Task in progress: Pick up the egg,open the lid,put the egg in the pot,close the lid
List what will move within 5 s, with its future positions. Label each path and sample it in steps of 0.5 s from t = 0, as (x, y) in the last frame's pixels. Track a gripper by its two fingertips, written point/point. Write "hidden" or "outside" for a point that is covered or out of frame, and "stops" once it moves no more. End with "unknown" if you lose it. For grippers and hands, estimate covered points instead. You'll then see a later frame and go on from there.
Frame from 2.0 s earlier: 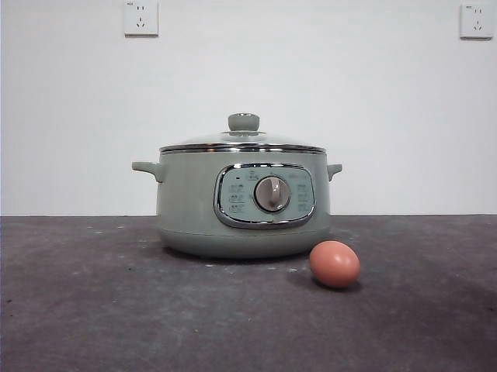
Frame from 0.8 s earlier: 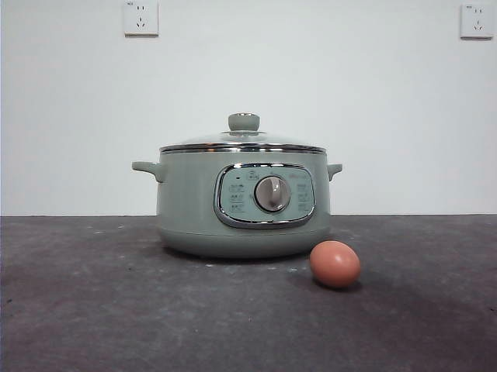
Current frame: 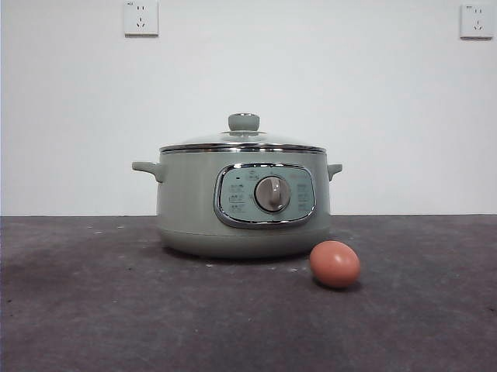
glass pot lid with knob: (243, 138) (243, 138) (243, 138) (243, 138) (243, 138) (243, 138) (243, 138) (242, 134) (237, 41) hidden hidden
left gripper: outside outside outside outside (217, 105)/(259, 88) (223, 131)/(267, 122) (230, 129)/(260, 125) (229, 125)/(259, 120) (221, 19)/(255, 15) outside outside

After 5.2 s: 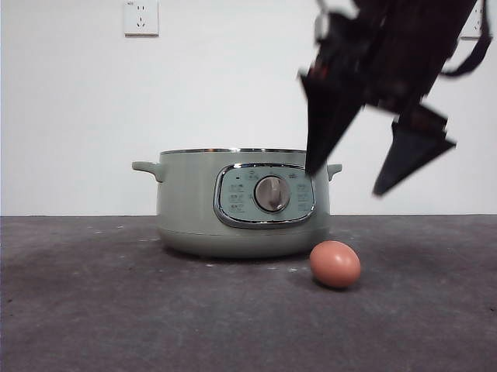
brown egg: (335, 264) (335, 264) (335, 264) (328, 265) (325, 263) (333, 242) (308, 140) (243, 62) (252, 148) hidden hidden
right gripper: (310, 176)/(377, 195) (303, 247)/(375, 255) (305, 250)/(364, 259) (317, 272)/(355, 275) (314, 271)/(351, 274) (324, 248)/(361, 252) (301, 142)/(337, 152) (234, 63)/(263, 76) (244, 167)/(267, 168) (240, 202)/(269, 204) (229, 70)/(268, 91)

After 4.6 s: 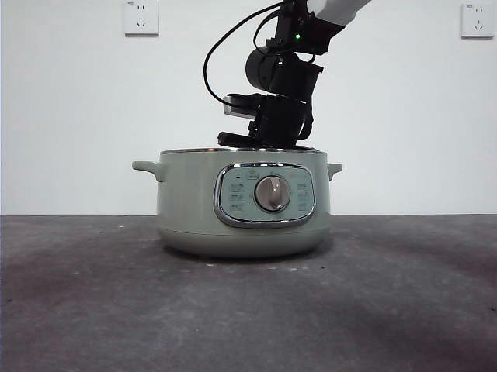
glass pot lid with knob: hidden hidden (95, 0) (155, 12) (212, 74) (231, 122) (237, 133) (241, 136) stops
left gripper: outside outside outside outside (210, 76)/(241, 70) (220, 107)/(251, 103) (227, 121)/(256, 118) (231, 126)/(260, 124) stops
right gripper: (238, 205)/(270, 207) (228, 48)/(268, 72) outside outside outside outside outside outside outside outside outside

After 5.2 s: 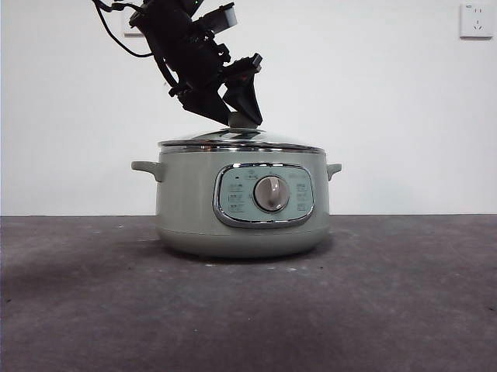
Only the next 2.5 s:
left gripper: (231, 126)/(261, 124) (230, 120)/(259, 117) (231, 116)/(260, 113) (230, 122)/(259, 118) (231, 130)/(261, 126) (227, 133)/(259, 128)

